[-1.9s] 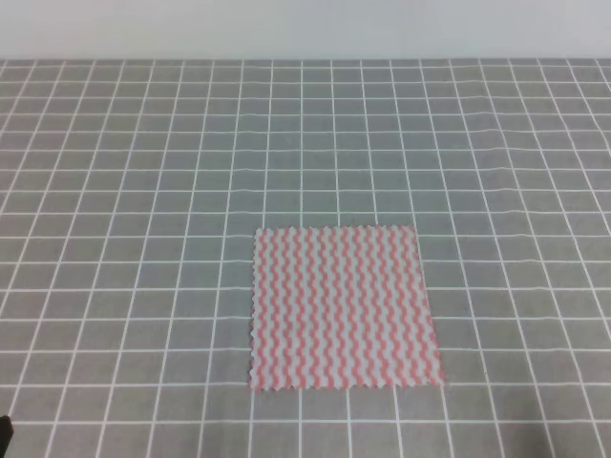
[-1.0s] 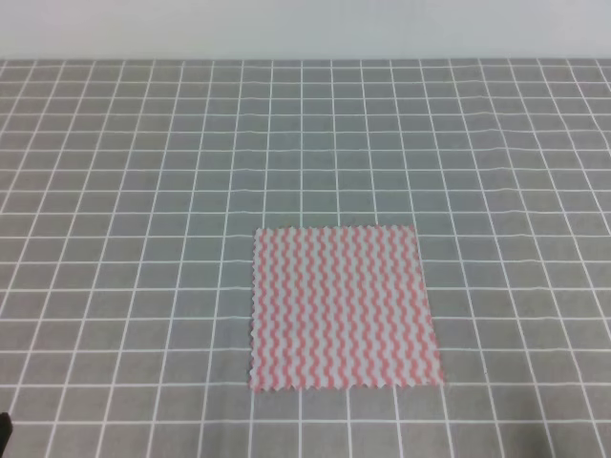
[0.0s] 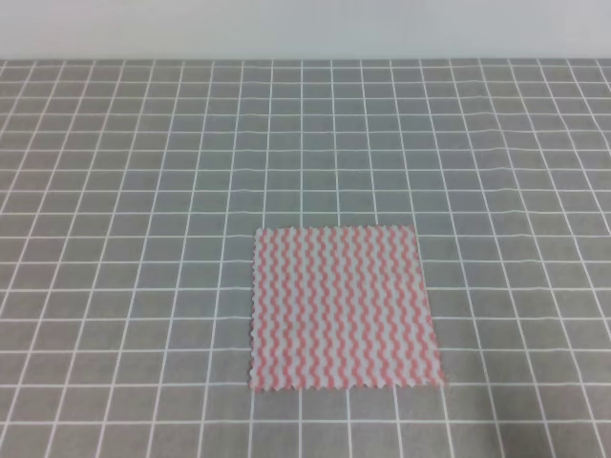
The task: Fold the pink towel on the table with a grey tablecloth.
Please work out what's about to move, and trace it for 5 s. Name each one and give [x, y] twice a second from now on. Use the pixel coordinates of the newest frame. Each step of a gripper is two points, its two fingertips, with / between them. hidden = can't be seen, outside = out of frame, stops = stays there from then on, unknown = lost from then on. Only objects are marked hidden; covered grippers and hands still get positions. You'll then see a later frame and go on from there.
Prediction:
left gripper: outside outside [48, 352]/[55, 404] [185, 323]/[176, 367] [234, 319]/[227, 363] [255, 319]/[249, 364] [256, 320]/[250, 367] [257, 321]/[250, 367] [257, 321]/[251, 368] [258, 322]/[252, 369] [258, 324]/[251, 376]
right gripper: outside outside outside [553, 356]/[551, 374] [459, 351]/[459, 369] [419, 347]/[419, 372] [417, 348]/[419, 379] [415, 348]/[419, 381] [412, 343]/[416, 374] [409, 339]/[415, 369] [403, 329]/[410, 358]

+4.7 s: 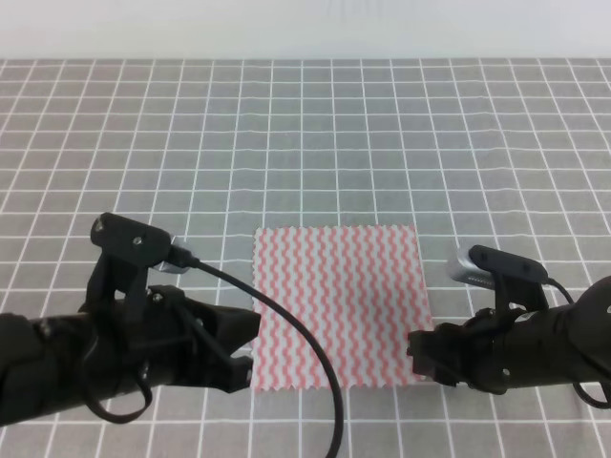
pink zigzag towel: [342, 308] [338, 306] [335, 305] [332, 300] [330, 292] [328, 289] [328, 288] [328, 288] [328, 288] [329, 286] [333, 282]
left gripper: [259, 323]/[252, 370] [258, 325]/[250, 380] [257, 328]/[248, 391] [263, 326]/[263, 373] [271, 309]/[290, 340] [273, 305]/[297, 355] [281, 329]/[298, 375] [278, 347]/[288, 380] [280, 353]/[289, 377] [279, 355]/[285, 364] [278, 325]/[282, 333]
right gripper: [409, 338]/[414, 368] [399, 323]/[407, 351] [389, 308]/[399, 335] [379, 290]/[390, 313] [369, 269]/[382, 290] [364, 258]/[378, 280] [364, 256]/[378, 277] stops

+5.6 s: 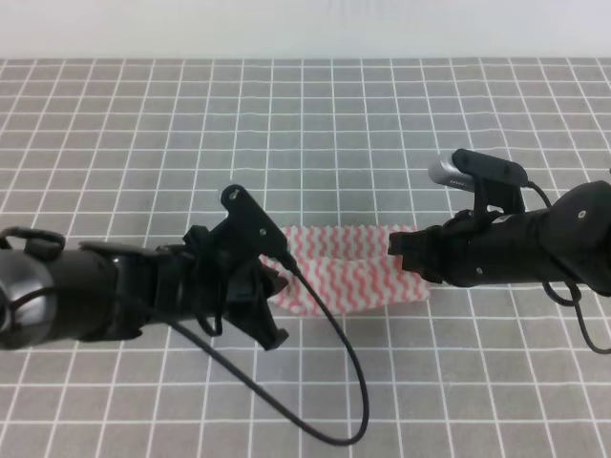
left gripper: [281, 274]/[287, 282] [272, 270]/[278, 278] [272, 268]/[278, 275] [268, 267]/[273, 273] [269, 261]/[275, 268] [272, 253]/[277, 259] [272, 246]/[277, 253] [273, 241]/[278, 248] [273, 242]/[278, 249] [275, 244]/[280, 251] [276, 243]/[282, 253]
right gripper: [390, 239]/[402, 261] [393, 234]/[407, 256] [393, 235]/[406, 257] [388, 231]/[402, 253] [394, 223]/[408, 247] [395, 217]/[409, 242] [391, 215]/[405, 240] stops

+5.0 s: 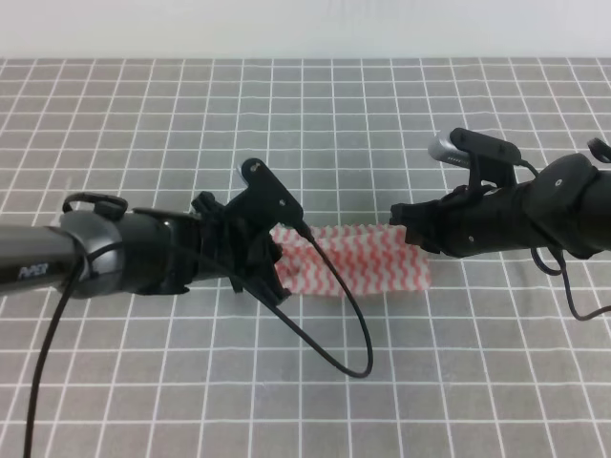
left gripper: [276, 243]/[282, 253] [264, 190]/[270, 200] [254, 159]/[280, 199] [292, 232]/[310, 269] [293, 252]/[311, 285] [294, 231]/[313, 265] [298, 222]/[316, 255] [292, 260]/[312, 287] [289, 256]/[308, 283] [284, 253]/[305, 280] [271, 257]/[297, 282]
right gripper: [391, 211]/[406, 237] [391, 211]/[406, 237] [391, 211]/[406, 237] [390, 212]/[405, 238] [396, 203]/[409, 225] [388, 198]/[398, 220] [369, 206]/[375, 237] [367, 222]/[374, 255] [365, 241]/[373, 275] stops

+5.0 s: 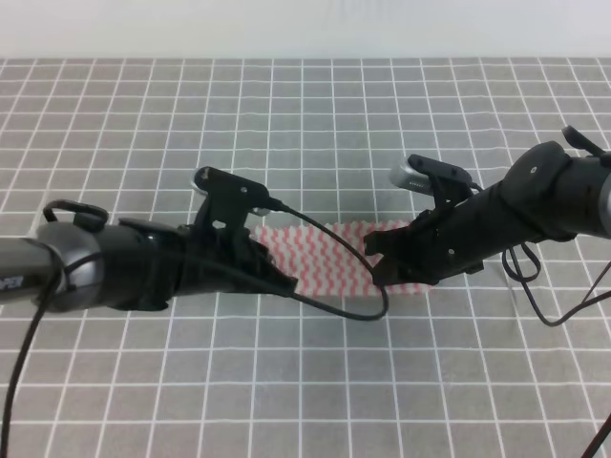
pink zigzag towel: [341, 259] [342, 259] [342, 259] [331, 259] stops
left gripper: [271, 257]/[297, 282] [297, 254]/[313, 277] [294, 260]/[310, 279] [266, 239]/[292, 264] [261, 241]/[288, 267] [259, 250]/[285, 274] [294, 210]/[303, 232] [290, 240]/[290, 254] [278, 248]/[277, 259] [269, 246]/[268, 256] [270, 249]/[269, 260]
right gripper: [365, 242]/[373, 277] [365, 242]/[373, 277] [364, 242]/[373, 277] [365, 242]/[374, 277] [365, 243]/[374, 277] [365, 244]/[373, 277] [362, 234]/[371, 269] [363, 231]/[371, 265] [368, 221]/[376, 256] [376, 215]/[385, 252] [384, 220]/[394, 256]

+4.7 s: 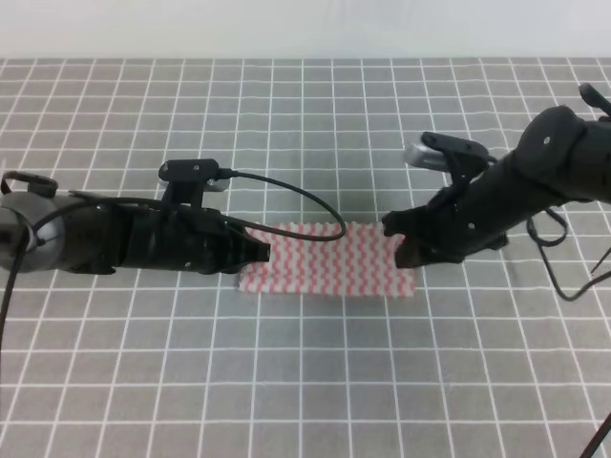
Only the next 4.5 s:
pink zigzag towel: [327, 259] [328, 259] [329, 260] [329, 260] [327, 261] [321, 262] [314, 263] [310, 264] [305, 265] [302, 265]
left gripper: [269, 247]/[268, 258] [271, 250]/[270, 261] [272, 251]/[270, 263] [272, 252]/[270, 263] [273, 252]/[271, 264] [274, 254]/[272, 265] [275, 255]/[273, 267] [273, 258]/[271, 270] [270, 260]/[268, 272] [268, 262]/[266, 275]
right gripper: [383, 223]/[396, 260] [385, 217]/[392, 254] [383, 221]/[389, 258] [382, 222]/[388, 261] [376, 216]/[382, 257] [362, 207]/[367, 249] [348, 197]/[352, 240] [334, 200]/[338, 242] [320, 206]/[325, 246] [309, 211]/[315, 249]

